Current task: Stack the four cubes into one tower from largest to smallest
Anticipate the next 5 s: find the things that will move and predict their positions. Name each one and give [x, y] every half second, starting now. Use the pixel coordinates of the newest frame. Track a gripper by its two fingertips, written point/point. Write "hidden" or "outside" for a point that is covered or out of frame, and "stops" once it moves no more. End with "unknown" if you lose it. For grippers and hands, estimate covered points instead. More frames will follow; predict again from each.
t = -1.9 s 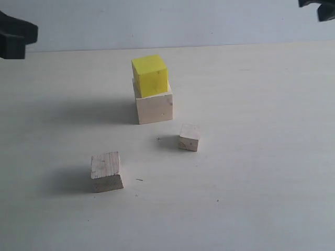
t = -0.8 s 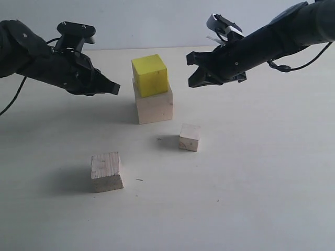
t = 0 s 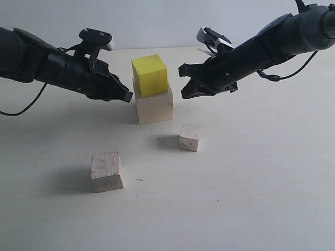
yellow cube: [150, 76] [150, 76] [143, 76] [144, 76] [145, 77] [148, 79] [152, 82] [153, 84] stops
large wooden cube: [153, 101] [153, 101] [146, 101] [147, 102] [149, 102] [152, 105] [154, 107] stops
robot's left gripper: [125, 93]/[126, 93] [131, 90]/[131, 90] [127, 87]/[127, 87] [128, 95]/[128, 96] [130, 97]/[130, 97] [133, 98]/[133, 99] [136, 109]/[136, 109] stops
robot's right gripper: [183, 95]/[183, 95] [175, 92]/[175, 92] [164, 99]/[164, 99] [165, 100]/[165, 100] [166, 101]/[166, 101] [169, 105]/[169, 105] [174, 105]/[174, 105] [173, 110]/[173, 111] stops

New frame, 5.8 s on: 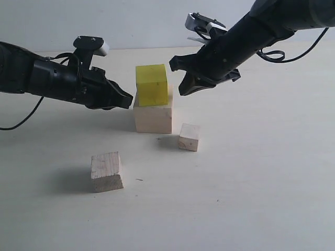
robot's left gripper: [131, 100]/[131, 100] [131, 100]/[131, 100] [129, 100]/[129, 100] [132, 107]/[132, 107] [135, 108]/[135, 108] [131, 100]/[132, 101] [131, 92]/[132, 93] [134, 84]/[134, 84] [136, 84]/[137, 84] [138, 85]/[139, 85] [140, 84]/[140, 84]
robot's right gripper: [181, 92]/[181, 92] [192, 70]/[192, 70] [194, 64]/[195, 64] [195, 64]/[195, 64] [199, 65]/[199, 65] [201, 77]/[201, 77] [185, 91]/[185, 91] [177, 85]/[177, 85] [174, 84]/[174, 84] [172, 87]/[172, 87] [172, 88]/[172, 88]

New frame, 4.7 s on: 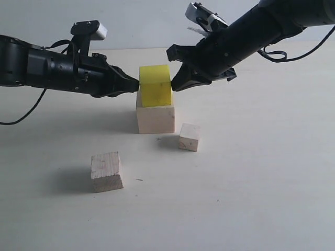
robot's left gripper: [138, 85]/[139, 85] [140, 83]/[140, 83] [140, 83]/[141, 83] [141, 83]/[141, 83] [133, 73]/[133, 73] [114, 82]/[114, 82] [104, 98]/[105, 98] [106, 100]/[106, 100] [107, 100]/[107, 100] [110, 98]/[110, 98] [113, 94]/[113, 94]
robot's right gripper: [172, 87]/[172, 87] [172, 88]/[172, 88] [173, 86]/[173, 86] [174, 82]/[174, 82] [182, 80]/[182, 80] [202, 82]/[202, 82] [187, 89]/[187, 89] [179, 88]/[179, 88] [167, 92]/[167, 92] [171, 79]/[171, 79] [170, 86]/[170, 86]

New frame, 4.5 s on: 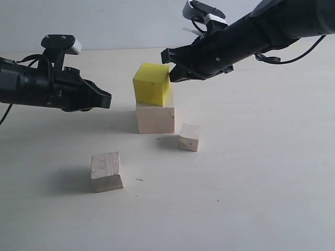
robot's left gripper: [110, 98]/[110, 98] [113, 94]/[113, 94] [128, 89]/[128, 89] [134, 89]/[135, 89] [137, 89]/[137, 89] [137, 90]/[137, 90] [111, 78]/[111, 78] [132, 121]/[133, 122] [143, 125]/[143, 125] outside [49, 36]/[49, 36]
robot's right gripper: [171, 79]/[171, 79] [170, 86]/[170, 86] [170, 84]/[171, 84] [171, 84]/[171, 84] [171, 84]/[171, 84] [171, 84]/[171, 84] [212, 69]/[213, 69] outside outside outside outside

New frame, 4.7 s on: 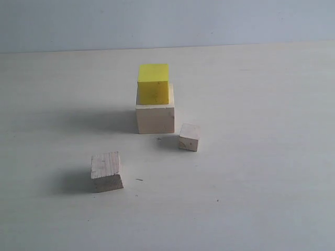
robot's left gripper: outside [115, 98]/[116, 98] [45, 22]/[45, 22] outside outside outside outside [35, 39]/[36, 39] [80, 151]/[87, 153] [88, 154]/[123, 154] [88, 159]/[123, 152]

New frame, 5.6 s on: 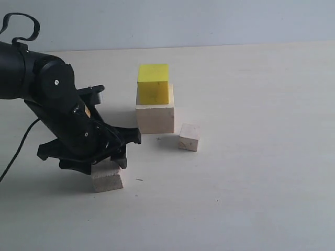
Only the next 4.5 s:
medium wooden cube: [107, 172] [108, 142] [109, 89] [133, 51] [159, 34] [158, 35] [153, 48] [149, 56] [149, 58] [150, 60]
robot's left gripper: [92, 170]/[126, 164] [89, 169]/[120, 165] [86, 99]/[123, 91] [117, 50]/[153, 40] [144, 34]/[177, 25] [139, 33]/[169, 25] [137, 54]/[167, 49] [132, 52]/[162, 48] [132, 52]/[162, 48] [135, 58]/[164, 54]

